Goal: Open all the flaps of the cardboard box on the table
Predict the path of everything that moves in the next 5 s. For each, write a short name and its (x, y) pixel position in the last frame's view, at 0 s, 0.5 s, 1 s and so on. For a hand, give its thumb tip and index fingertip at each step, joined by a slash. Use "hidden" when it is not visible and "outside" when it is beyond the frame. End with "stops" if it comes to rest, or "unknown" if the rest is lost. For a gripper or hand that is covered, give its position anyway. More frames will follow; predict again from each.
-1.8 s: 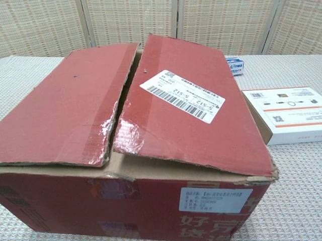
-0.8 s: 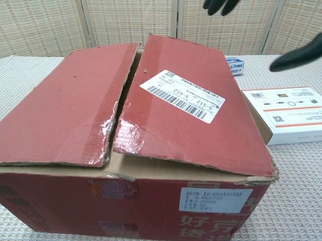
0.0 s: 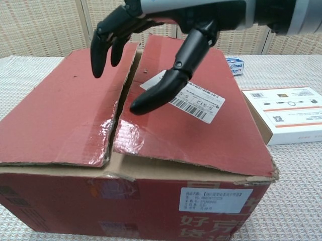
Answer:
left robot hand: outside outside outside outside outside outside outside (12, 81)/(44, 33) (57, 80)/(105, 55) (107, 87)/(165, 84) (121, 121)/(155, 110)
right robot hand: (132, 109)/(97, 76) (120, 143)/(104, 111) (122, 148)/(117, 113) (156, 96)/(149, 73) (200, 33)/(188, 26) outside outside outside outside outside outside

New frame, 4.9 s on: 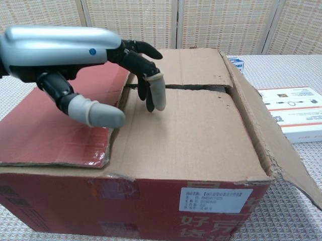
red cardboard box: (137, 136) (137, 136) (134, 136) (127, 137) (127, 137) (127, 137) (127, 137) (127, 137) (127, 137) (127, 137) (128, 134)
left robot hand: (123, 119)/(160, 108) (116, 129)/(135, 115) (96, 106)/(111, 98) (36, 31)/(69, 49) outside outside outside (3, 4)/(35, 16) (11, 16)/(45, 30) (9, 15)/(43, 30) (8, 17)/(42, 30)
right robot hand: outside outside outside outside outside outside outside (295, 84)/(264, 16) (227, 88)/(186, 13) (199, 90)/(160, 17) (191, 71)/(157, 13)

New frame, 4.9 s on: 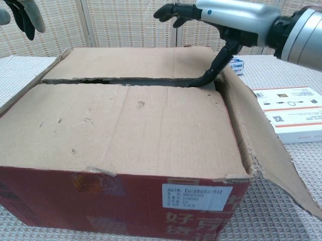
left robot hand: (9, 18)/(42, 31) (6, 12)/(41, 27) (2, 5)/(39, 20) (21, 16)/(60, 28) (64, 52)/(102, 52) (81, 75)/(105, 78) (77, 53)/(97, 74) (65, 9)/(96, 49) (24, 0)/(58, 10) (0, 0)/(25, 0) outside
right robot hand: (189, 84)/(154, 16) (196, 20)/(169, 0) (203, 8)/(178, 0) (221, 1)/(194, 0) outside (321, 84)/(316, 20) (321, 88)/(319, 24) outside outside (321, 105)/(319, 40) (274, 96)/(224, 13)

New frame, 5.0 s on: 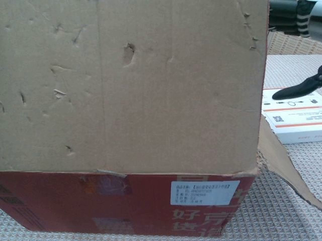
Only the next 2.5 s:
left robot hand: outside outside outside outside (0, 2)/(12, 9) (0, 8)/(13, 21)
right robot hand: (274, 96)/(224, 13) (253, 127)/(186, 33) (259, 147)/(174, 45) (250, 131)/(170, 36) (282, 109)/(217, 23) (321, 83)/(289, 13)

